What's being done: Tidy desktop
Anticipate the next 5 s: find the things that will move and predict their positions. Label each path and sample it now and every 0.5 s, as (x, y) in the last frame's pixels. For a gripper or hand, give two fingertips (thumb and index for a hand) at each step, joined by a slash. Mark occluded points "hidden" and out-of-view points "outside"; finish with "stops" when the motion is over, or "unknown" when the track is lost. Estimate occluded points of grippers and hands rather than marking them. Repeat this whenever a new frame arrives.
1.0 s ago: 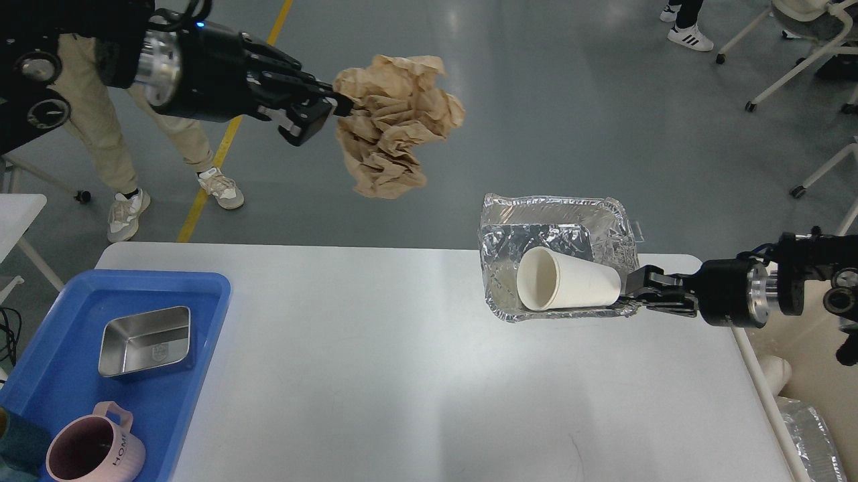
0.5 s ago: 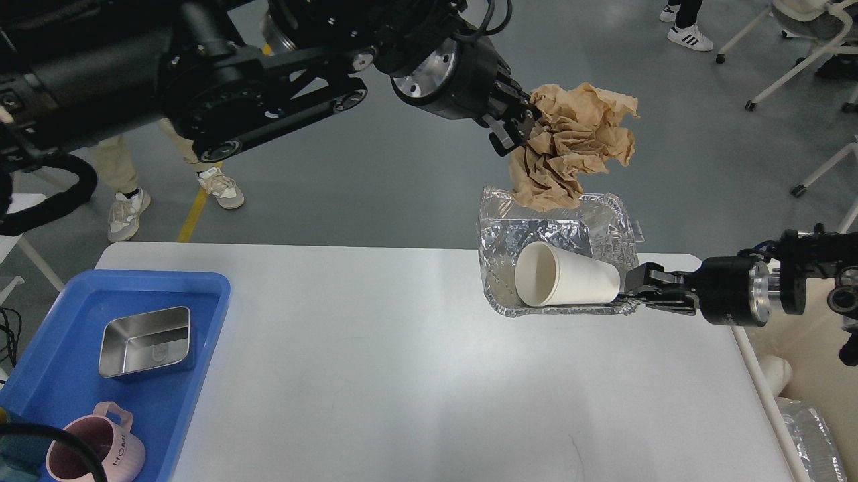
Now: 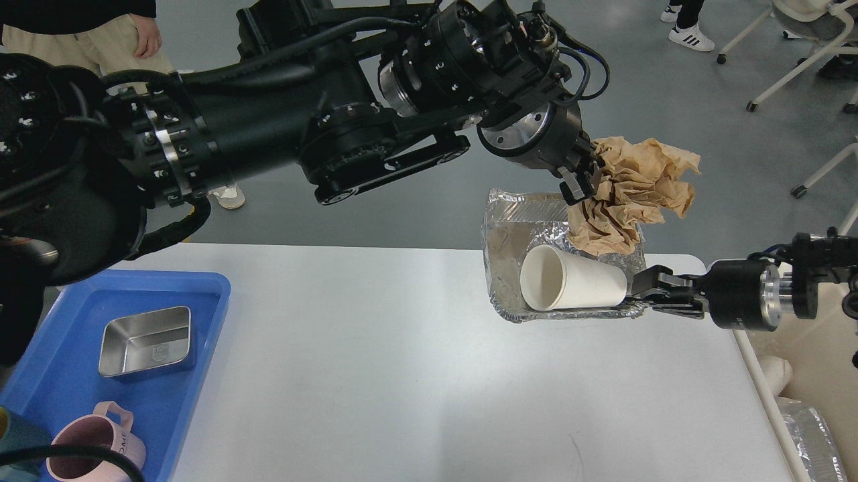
crumpled brown paper: (629, 191) (640, 203) (660, 212) (664, 213) (667, 214) (688, 214) (751, 221) (834, 256) hidden hidden (850, 415)
aluminium foil tray: (563, 257) (570, 250) (578, 249) (583, 250) (587, 250) (605, 248) (662, 238) (750, 241) (816, 256) (830, 294) (799, 361)
white paper cup: (571, 280) (577, 274) (582, 273) (587, 274) (591, 274) (607, 271) (661, 262) (745, 267) (810, 280) (830, 317) (792, 361)
human hand on the right: (137, 54)/(145, 58) (136, 55)/(144, 59) (136, 55)/(143, 59) (136, 55)/(143, 59) (137, 55)/(143, 59) (137, 54)/(143, 58) (137, 54)/(143, 58) (137, 56)/(143, 60) (152, 51)/(158, 55) (182, 45)/(188, 49) (197, 56)/(202, 60)
robot's left gripper: (603, 166)/(597, 150) (612, 191)/(584, 132) (631, 150)/(589, 96) (382, 103)/(335, 91) (147, 107)/(141, 148) (31, 148)/(91, 193) (41, 204)/(108, 242) (52, 207)/(120, 242) (63, 214)/(133, 244) (74, 219)/(143, 249) (88, 223)/(156, 252)
robot's right gripper: (603, 290)/(603, 290) (607, 283)/(607, 283) (614, 285)/(614, 285) (623, 288)/(623, 288) (622, 287)/(622, 287) (635, 288)/(635, 288) (692, 277)/(692, 277) (765, 308)/(765, 308) (823, 327)/(823, 327) (838, 363)/(838, 363) outside

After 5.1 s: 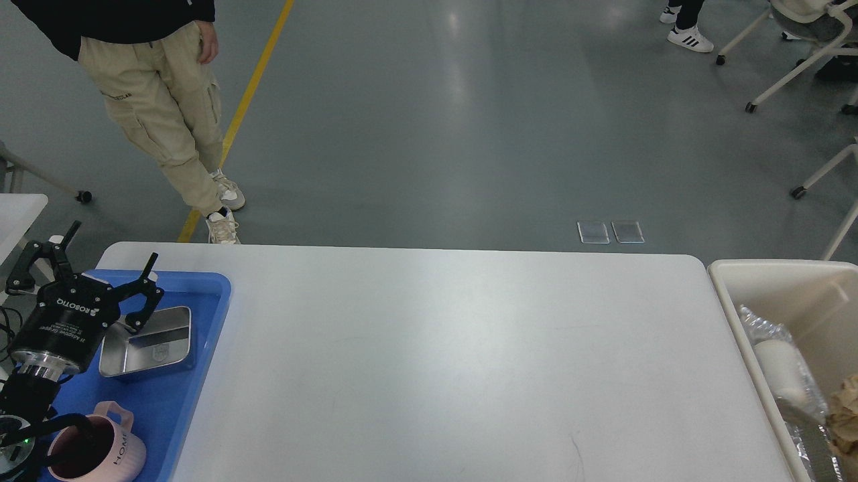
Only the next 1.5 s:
crumpled brown paper: (850, 415) (831, 460) (827, 454) (825, 451)
aluminium foil tray: (791, 376) (798, 405) (786, 400) (786, 403)
human hand on the right: (200, 59)/(205, 63) (247, 65)/(253, 68) (319, 70)/(324, 74) (328, 103)/(332, 107)
robot's right gripper: outside outside (712, 216)/(713, 263) (679, 115)/(628, 156)

